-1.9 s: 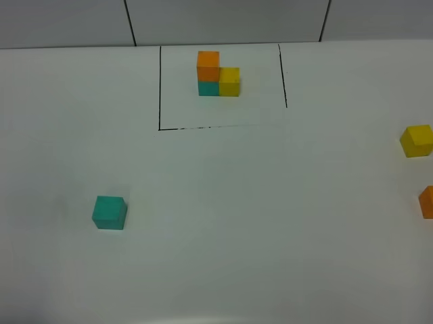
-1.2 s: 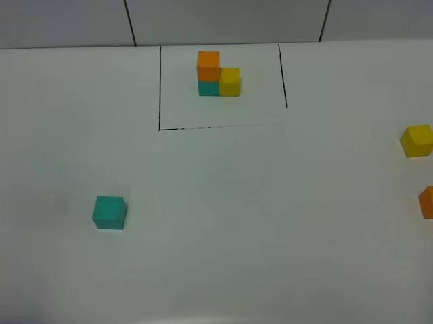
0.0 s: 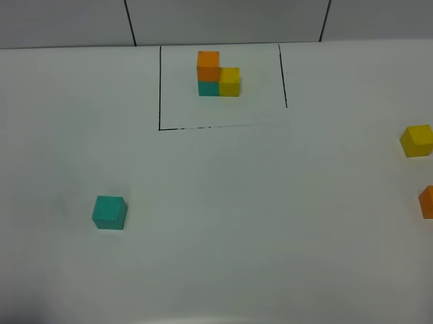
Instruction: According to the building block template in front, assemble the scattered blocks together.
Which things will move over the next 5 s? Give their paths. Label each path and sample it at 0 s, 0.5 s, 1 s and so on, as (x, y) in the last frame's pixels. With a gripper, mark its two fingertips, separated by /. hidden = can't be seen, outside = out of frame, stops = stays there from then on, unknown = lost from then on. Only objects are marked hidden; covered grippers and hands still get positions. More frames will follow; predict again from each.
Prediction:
teal cube: (110, 213) (110, 213) (110, 213) (110, 213) (110, 213) (112, 205) (128, 189) (176, 175) (236, 173) (246, 175) (247, 177)
left gripper: outside outside (83, 206)/(60, 208) (98, 209)/(67, 208) (122, 214)/(74, 210) (128, 210)/(88, 202) (137, 197)/(117, 185) (180, 186)/(171, 169) (235, 188)/(235, 164) (244, 191)/(246, 166) (245, 193)/(246, 168)

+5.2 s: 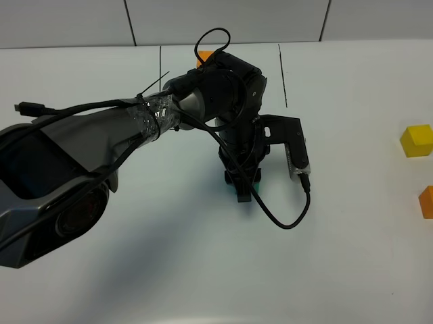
left gripper: (245, 194)/(246, 169) (245, 196)/(246, 167) (245, 201)/(246, 160) (238, 178)/(235, 141) (198, 137)/(179, 109) (136, 111)/(98, 91) outside outside outside outside outside

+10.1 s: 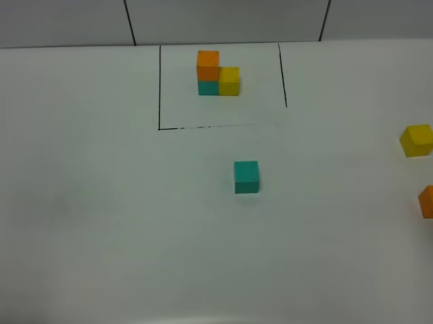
yellow cube: (417, 141) (417, 141) (417, 141) (417, 141) (417, 141) (417, 141) (417, 141) (416, 142) (373, 148) (318, 160) (289, 173)
right gripper: outside outside outside outside (430, 164)/(432, 162) (421, 158)/(432, 156) (409, 151)/(432, 147) (404, 147)/(431, 139) (371, 156)/(379, 139) (322, 172)/(320, 149) (294, 185)/(292, 163)

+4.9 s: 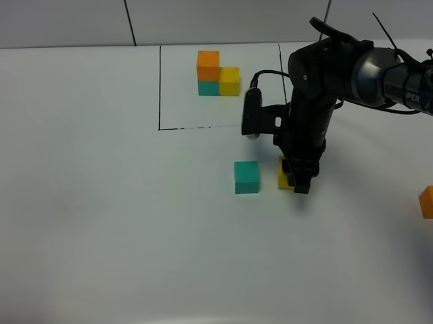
yellow cube: (290, 173) (285, 175) (283, 176) (274, 176) (272, 176) (272, 176) (273, 175) stops
right gripper: (295, 185)/(293, 163) (290, 188)/(288, 165) (288, 189)/(286, 165) (280, 190)/(277, 166) (276, 189)/(274, 165) (277, 190)/(274, 166) (282, 188)/(279, 158) (288, 186)/(285, 151) (342, 190)/(356, 161) (395, 194)/(419, 181) (415, 198)/(432, 195)

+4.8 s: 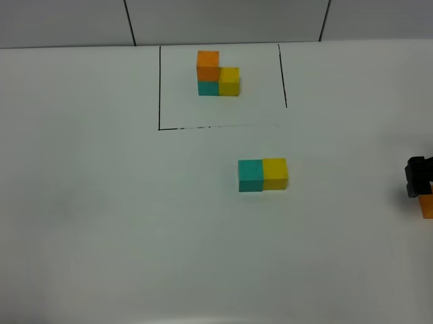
orange cube: (432, 202) (432, 202) (428, 191) (381, 167) (306, 156) (258, 160) (252, 160) (253, 160) (254, 160) (251, 162) (250, 164)
right gripper: (413, 195)/(432, 193) (418, 205)/(432, 199) (419, 198)/(432, 188) (379, 177)/(386, 158) (311, 170)/(308, 146) (264, 172)/(260, 149) (259, 173)/(256, 150) (260, 174)/(257, 150) (260, 174)/(258, 150) (258, 175)/(256, 152) (257, 177)/(255, 153)

